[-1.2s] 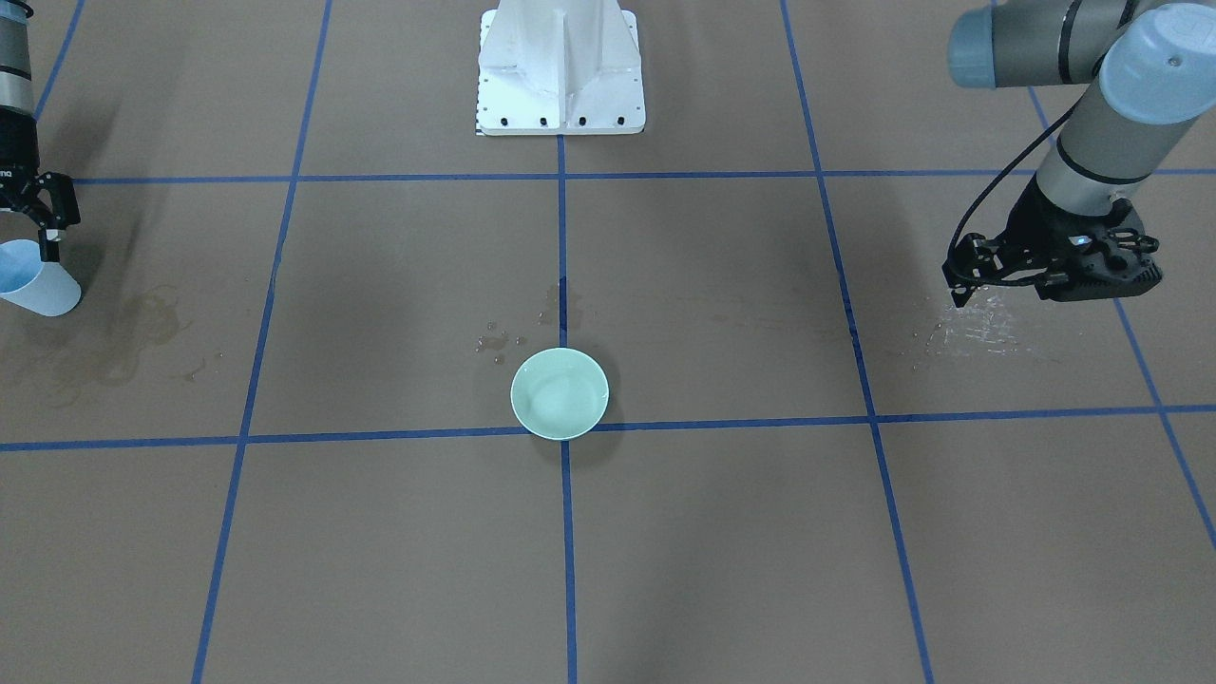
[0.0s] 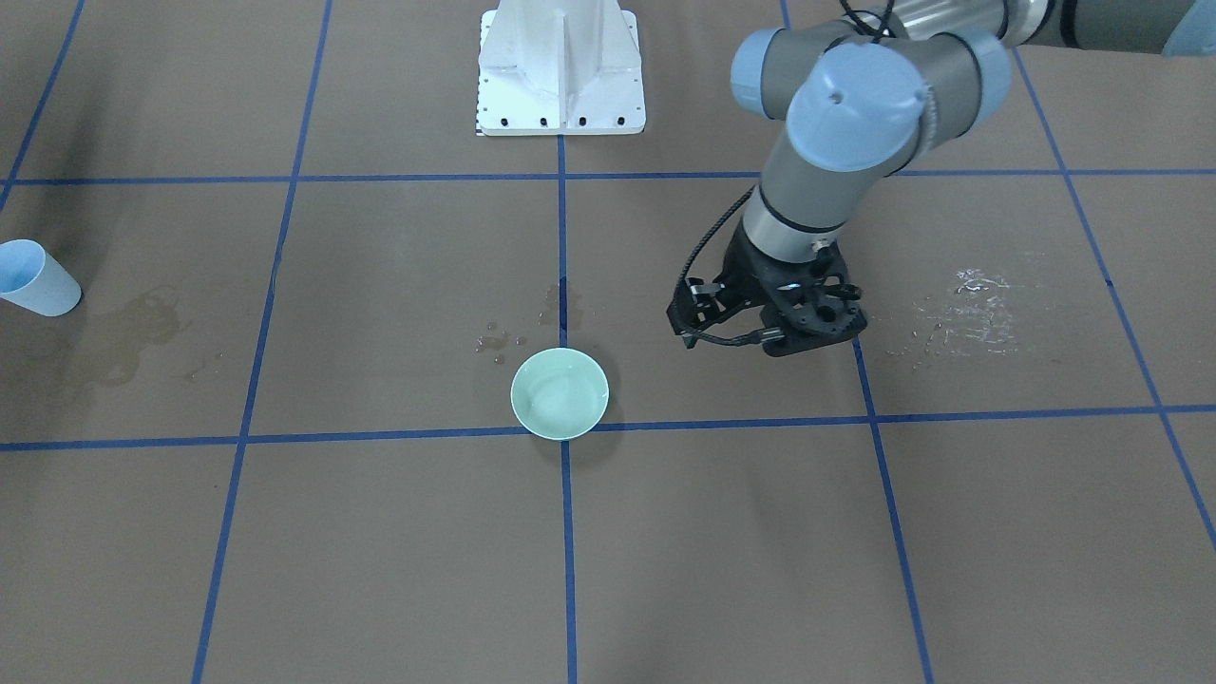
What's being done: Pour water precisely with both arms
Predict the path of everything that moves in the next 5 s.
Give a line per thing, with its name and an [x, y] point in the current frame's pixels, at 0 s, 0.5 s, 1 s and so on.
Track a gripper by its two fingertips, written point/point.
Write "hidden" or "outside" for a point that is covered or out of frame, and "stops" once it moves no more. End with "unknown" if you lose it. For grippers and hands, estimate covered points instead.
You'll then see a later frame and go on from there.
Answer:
pale green bowl: [559, 393] [559, 393] [559, 393] [559, 393] [558, 398] [578, 399] [787, 365] [965, 337] [1013, 328] [1034, 319] [1035, 309]
robot's left gripper: [767, 322]/[696, 337] [681, 365]/[613, 381] [645, 365]/[580, 377] [631, 376]/[574, 386] [609, 386]/[595, 388] [612, 389]/[611, 389] [809, 364]/[808, 364] [1020, 333]/[1018, 333] [1069, 320]/[1068, 320] [1065, 339]/[1064, 339] [1064, 314]/[1063, 314]

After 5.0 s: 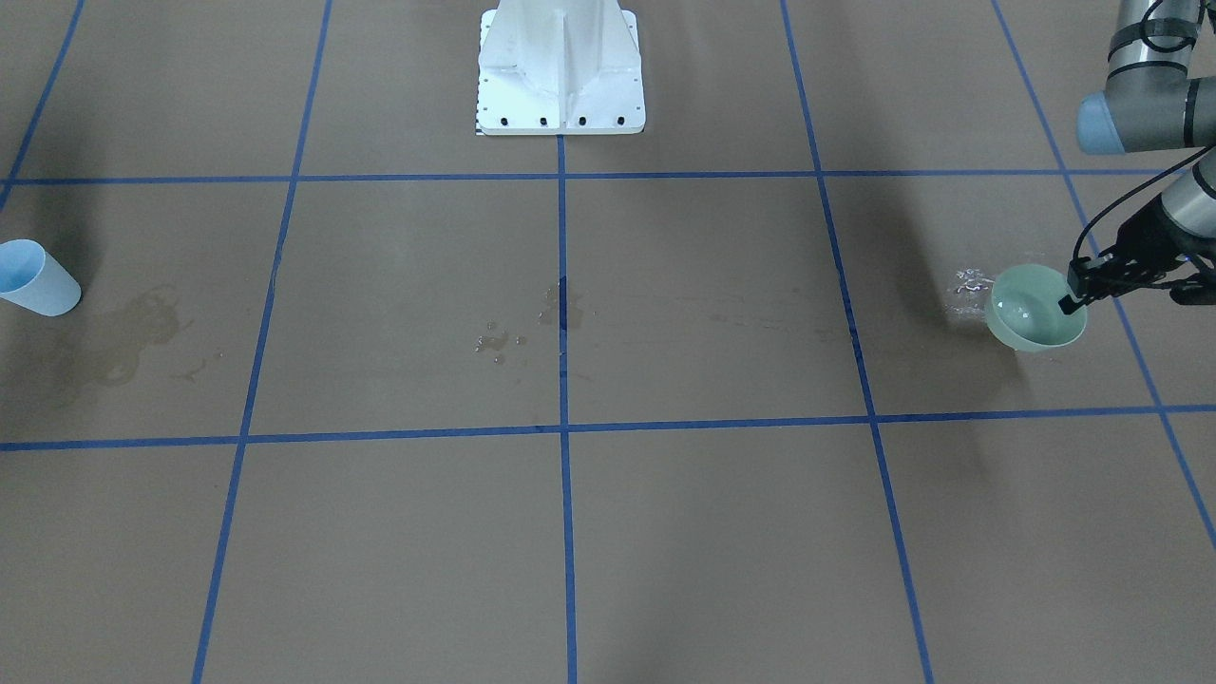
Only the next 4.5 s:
pale green bowl: [1036, 308] [1047, 285] [1057, 271] [1065, 273] stops
robot's left gripper: [1066, 310]/[1064, 310] [1085, 274]/[1084, 274] [1102, 271]/[1101, 271] [1139, 272]/[1105, 270] [1154, 264]/[1097, 259] outside/[1170, 245] outside outside outside outside

